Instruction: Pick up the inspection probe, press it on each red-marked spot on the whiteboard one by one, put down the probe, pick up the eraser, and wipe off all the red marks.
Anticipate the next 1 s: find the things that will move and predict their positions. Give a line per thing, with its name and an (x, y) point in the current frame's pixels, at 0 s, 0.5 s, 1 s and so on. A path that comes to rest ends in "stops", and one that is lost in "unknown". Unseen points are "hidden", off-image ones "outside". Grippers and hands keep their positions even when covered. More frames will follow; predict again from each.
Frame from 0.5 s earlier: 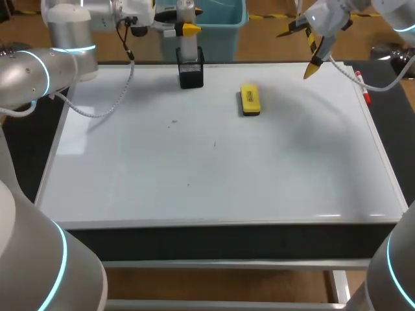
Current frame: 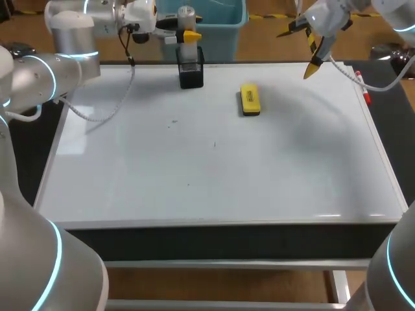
gray cylindrical inspection probe: (188, 41) (189, 47) (190, 51)
robot's left gripper: (197, 26) (198, 33) (199, 37)

